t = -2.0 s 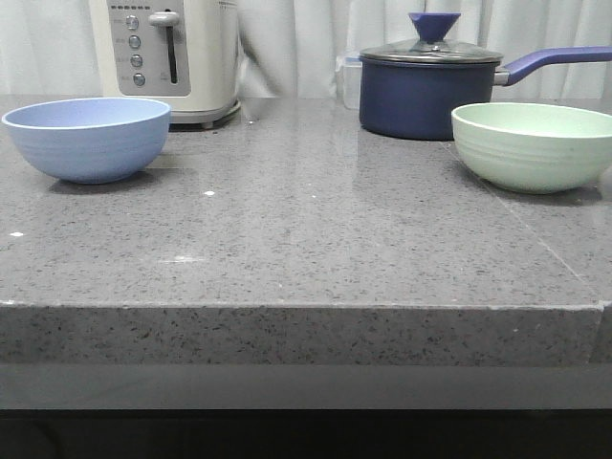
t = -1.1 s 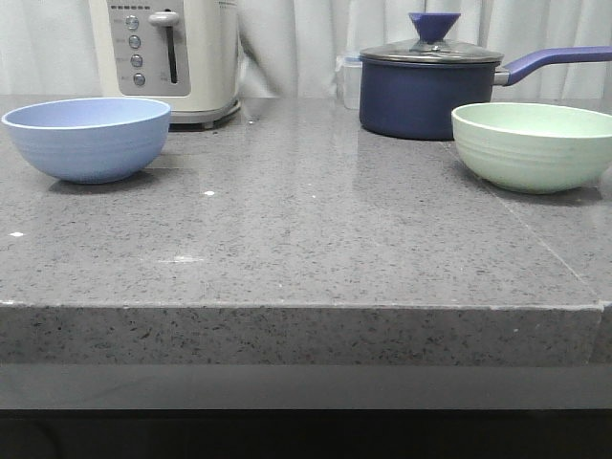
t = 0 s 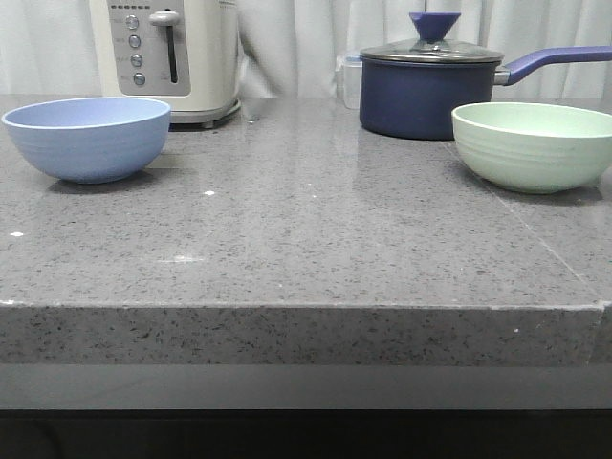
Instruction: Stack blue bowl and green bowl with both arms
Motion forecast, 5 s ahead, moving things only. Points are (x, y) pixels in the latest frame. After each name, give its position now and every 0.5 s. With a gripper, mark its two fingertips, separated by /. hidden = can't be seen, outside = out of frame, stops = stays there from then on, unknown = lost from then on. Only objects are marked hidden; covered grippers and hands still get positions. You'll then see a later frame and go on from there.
green bowl: (537, 147) (537, 147) (537, 147) (537, 147) (537, 147) (538, 146) (545, 127) (386, 61) (294, 134) (293, 147) (297, 151)
robot's right gripper: outside outside outside outside outside (609, 102)/outside outside (457, 12)/(461, 14) (356, 83)/(360, 83) (353, 86)/(361, 87) (343, 86)/(373, 87)

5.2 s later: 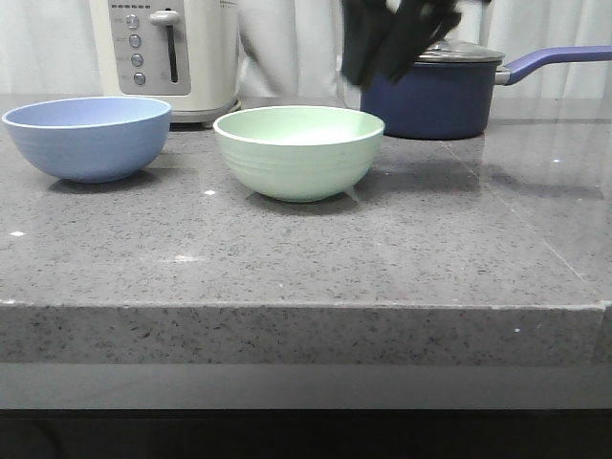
blue bowl: (87, 140) (87, 140) (87, 140) (87, 140) (87, 140) (87, 140) (87, 140) (87, 140) (87, 139) (88, 123) (243, 15)
robot's left gripper: outside outside outside outside outside outside outside outside outside/(19, 69) (2, 67)/(5, 66) outside
robot's right gripper: (356, 44)/(389, 45) (475, 19)/(511, 17) (437, 103)/(439, 103) (406, 125)/(407, 125) (403, 117)/(404, 117) stops

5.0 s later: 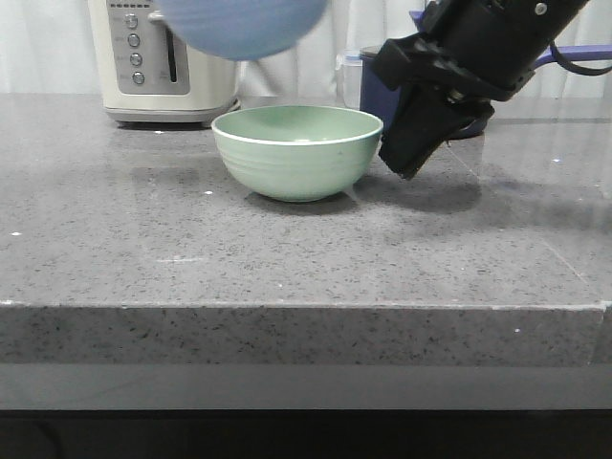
blue bowl: (242, 13) (301, 83) (300, 93) (298, 103) (296, 112) stops
robot's left gripper: outside (252, 9)/(255, 8) (244, 14)/(247, 13) (231, 16)/(255, 12) outside outside outside outside outside outside outside
robot's right gripper: (403, 116)/(403, 116) (403, 118)/(404, 118) (403, 118)/(404, 118) (403, 118)/(404, 118) (403, 118)/(404, 118) (403, 118)/(404, 118) (403, 118)/(404, 118) (459, 97)/(459, 97) outside outside outside

